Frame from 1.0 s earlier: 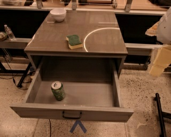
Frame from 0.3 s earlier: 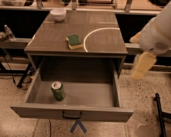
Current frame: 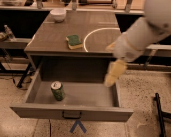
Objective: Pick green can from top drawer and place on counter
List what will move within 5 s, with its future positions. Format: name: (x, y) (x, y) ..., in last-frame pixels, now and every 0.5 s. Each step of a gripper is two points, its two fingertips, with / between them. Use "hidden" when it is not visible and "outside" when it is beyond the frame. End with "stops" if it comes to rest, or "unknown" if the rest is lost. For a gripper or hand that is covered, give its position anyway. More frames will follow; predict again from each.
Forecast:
green can: (58, 91) (58, 91) (58, 91) (58, 91) (58, 91) (58, 91) (58, 91) (60, 89) (66, 84) (74, 76) (77, 67)
robot gripper: (107, 85)/(106, 49) (91, 87)/(91, 52) (86, 89)/(88, 56) (79, 91)/(85, 62) (73, 94)/(80, 67) (64, 96)/(73, 72) (55, 96)/(63, 76) (51, 92)/(57, 78) (57, 85)/(62, 75) (64, 76)/(69, 66) (67, 67)/(72, 56)

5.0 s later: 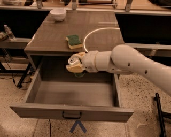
green can: (77, 67) (77, 40) (77, 24) (82, 23) (90, 23) (94, 27) (96, 31) (96, 31) stops
robot gripper: (67, 67)/(72, 56) (66, 40)/(71, 27) (66, 24)/(72, 11) (71, 22)/(78, 10) (80, 21)/(87, 11) (84, 24)/(91, 16) (87, 27)/(93, 20) (86, 28)/(95, 20) (84, 32)/(101, 19) (84, 32)/(109, 15) outside

